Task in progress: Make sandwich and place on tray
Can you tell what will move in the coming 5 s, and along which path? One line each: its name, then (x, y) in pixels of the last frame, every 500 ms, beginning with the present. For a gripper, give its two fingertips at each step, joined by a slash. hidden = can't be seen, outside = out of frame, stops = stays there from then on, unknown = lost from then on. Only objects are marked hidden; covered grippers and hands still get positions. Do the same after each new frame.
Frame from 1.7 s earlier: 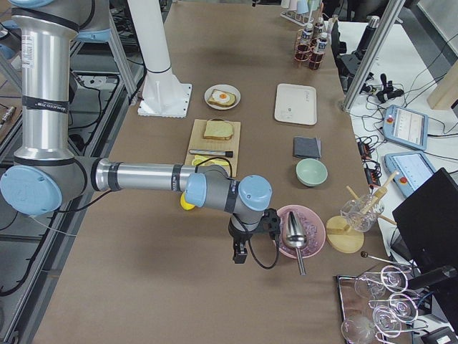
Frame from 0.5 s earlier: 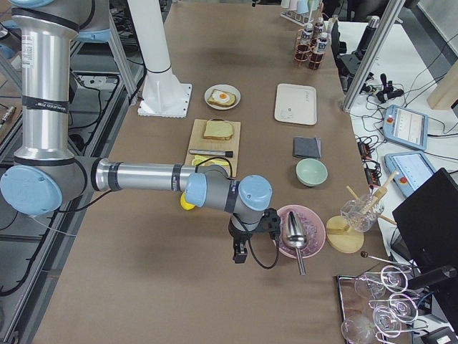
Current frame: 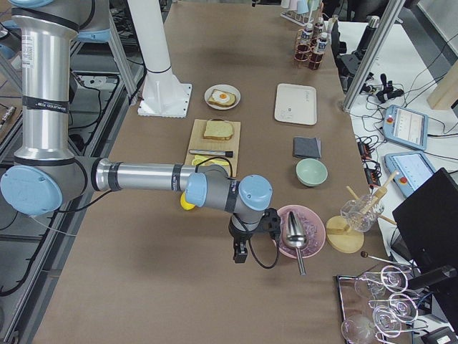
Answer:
robot's left gripper: (255, 3)/(252, 8) (255, 3)/(252, 8) (255, 3)/(252, 8) (255, 3)/(252, 8) (257, 2)/(254, 7) outside/(261, 2) outside (276, 5)/(270, 10) (268, 29)/(263, 33) (256, 51)/(253, 55) (245, 65)/(242, 71)
robot's right gripper: (234, 232)/(236, 258) (234, 232)/(236, 258) (234, 232)/(236, 258) (234, 232)/(236, 258) (237, 229)/(241, 255) (245, 220)/(249, 246) (257, 204)/(262, 229) (268, 179)/(274, 202) (264, 153)/(267, 174) (258, 133)/(257, 152) (245, 126)/(242, 142)

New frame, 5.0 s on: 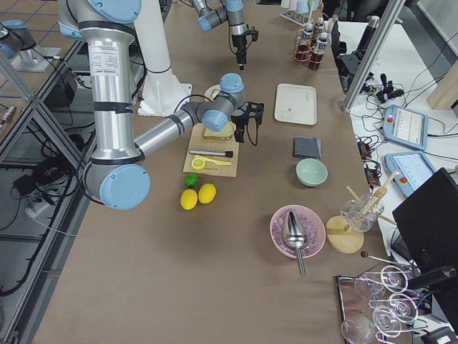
plain bread slice: (218, 130) (218, 130) (218, 130) (218, 130) (219, 126) (222, 117) (225, 108) (226, 101) (225, 98) (223, 94) (223, 94)
robot's right gripper: (246, 126)/(243, 142) (232, 127)/(228, 141) (223, 132)/(221, 142) (222, 134)/(220, 141) (221, 137)/(220, 138) (225, 131)/(224, 133) (229, 121)/(229, 121) (228, 104)/(228, 105) (225, 96)/(225, 97) stops

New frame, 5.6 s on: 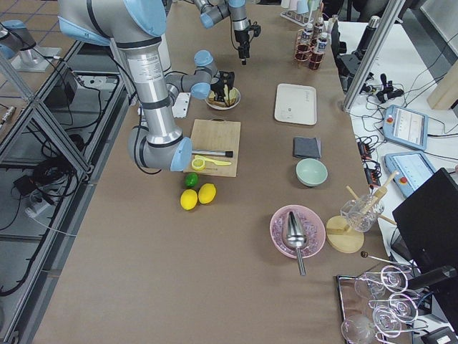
robot's left gripper: (247, 59)/(244, 66) (247, 60)/(244, 66) (244, 63)/(241, 70) (238, 71)/(235, 77) (236, 73)/(233, 79) (235, 79)/(232, 85) (232, 82)/(229, 87) (228, 85)/(226, 88) (226, 86)/(225, 89) stops
robot's right gripper: (224, 98)/(223, 101) (231, 94)/(229, 108) (244, 116)/(242, 132) (249, 156)/(251, 172) (248, 199)/(252, 221) (244, 217)/(248, 242) stops

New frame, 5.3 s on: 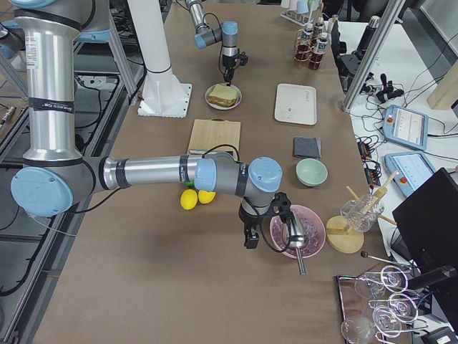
plain bread slice: (223, 93) (241, 85) (259, 77) (275, 78) (288, 85) (298, 93) (297, 97) (296, 101) stops
round white plate: (223, 96) (241, 87) (258, 79) (273, 80) (286, 88) (297, 95) (296, 99) (295, 103) stops
bread slice with fried egg: (223, 97) (241, 89) (259, 81) (274, 82) (287, 90) (297, 97) (296, 101) (296, 105) stops
robot's left gripper: (228, 88)/(228, 89) (238, 80)/(237, 80) (258, 68)/(258, 68) (281, 68)/(281, 69) (296, 74)/(296, 75) (297, 84)/(297, 84) (295, 89)/(294, 90) (298, 81)/(297, 85) (286, 67)/(285, 70) (268, 43)/(267, 46) (264, 20)/(260, 24)
robot's right gripper: (244, 219)/(247, 244) (244, 219)/(247, 244) (243, 223)/(246, 248) (243, 225)/(246, 251) (244, 225)/(247, 250) (244, 225)/(247, 250) (243, 225)/(246, 251) (241, 227)/(245, 252) stops

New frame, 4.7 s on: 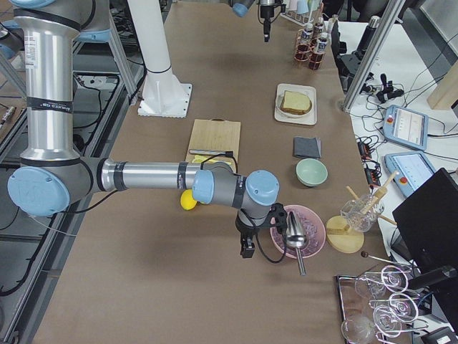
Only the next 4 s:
robot's left gripper: (264, 35)/(262, 38) (266, 10)/(261, 15) outside outside/(248, 2) stops

